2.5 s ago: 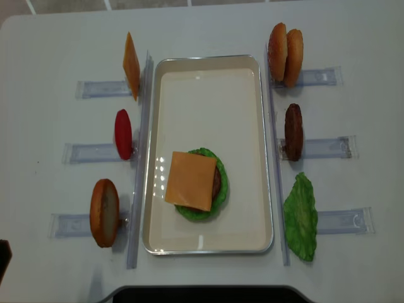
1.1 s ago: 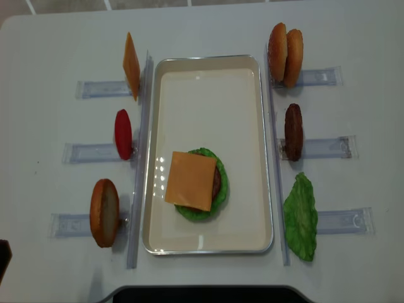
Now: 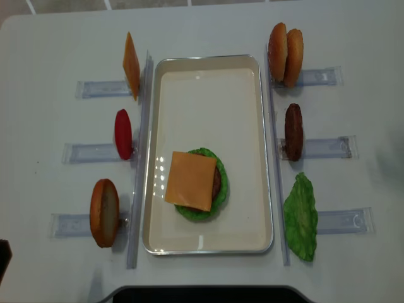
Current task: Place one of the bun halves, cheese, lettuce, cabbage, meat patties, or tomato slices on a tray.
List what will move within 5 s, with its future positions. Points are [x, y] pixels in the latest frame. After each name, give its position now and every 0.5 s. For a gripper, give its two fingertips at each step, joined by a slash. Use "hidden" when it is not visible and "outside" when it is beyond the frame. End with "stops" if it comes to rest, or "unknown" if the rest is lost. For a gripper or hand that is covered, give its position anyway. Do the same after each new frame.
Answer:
right gripper: outside [395, 13]/[403, 5] outside [264, 31]/[297, 21] [273, 32]/[305, 27] [270, 37]/[300, 33] [264, 42]/[293, 39] [265, 46]/[293, 42] [269, 43]/[296, 40] stops

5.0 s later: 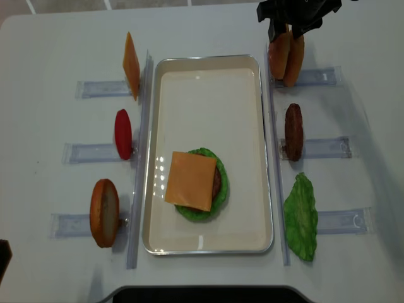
sesame bun top: [279, 51] [280, 52] [280, 57] [288, 45] [301, 58] [319, 91] [319, 149] [278, 190] [221, 177] [190, 165] [184, 162]
right gripper: [271, 42]/[295, 39] [276, 48]/[293, 44] [276, 53]/[294, 47] [284, 40]/[301, 36] [297, 53]/[314, 49] [315, 85]/[331, 82] [313, 147]/[329, 148] [273, 185]/[288, 192] [221, 179]/[233, 188] [190, 164]/[203, 175] [188, 158]/[198, 171]

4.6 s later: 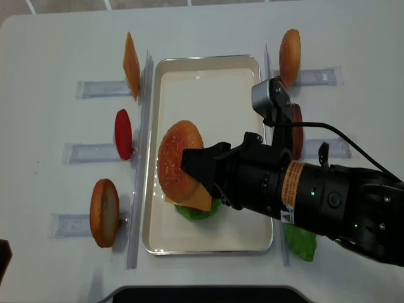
sesame bun top: [181, 162] [185, 162] [191, 174] [191, 174] [193, 168] [191, 168] [190, 170] [189, 171] [188, 172] [189, 174] [189, 176]
right gripper: [182, 160]/[194, 172] [191, 158]/[200, 171] [197, 168]/[205, 181] [198, 168]/[205, 181] [199, 162]/[207, 175] [198, 161]/[206, 175] [197, 164]/[205, 177] [196, 165]/[204, 178] [195, 166]/[203, 179] [195, 168]/[203, 181] [195, 170]/[203, 183]

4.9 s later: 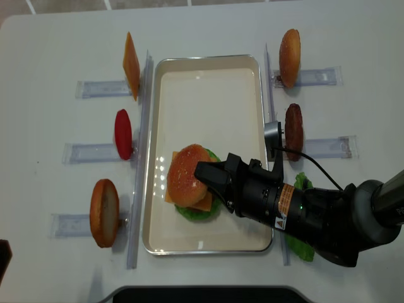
right gripper: [195, 170]/[203, 182] [195, 171]/[204, 184] [194, 172]/[204, 186] [194, 172]/[204, 186] [196, 171]/[206, 185] [194, 165]/[206, 181] [196, 164]/[209, 181] [197, 160]/[211, 181] [198, 160]/[211, 181] [200, 156]/[214, 178] [206, 145]/[220, 168]

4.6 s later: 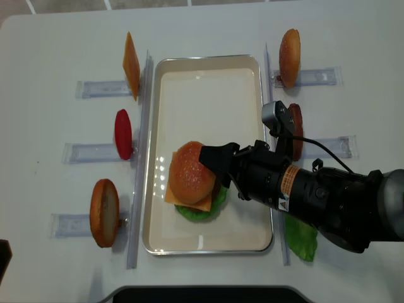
right gripper: [200, 155]/[215, 177] [207, 142]/[222, 165] [214, 130]/[229, 154] [234, 110]/[246, 136] [318, 104]/[318, 127] outside outside outside outside outside outside

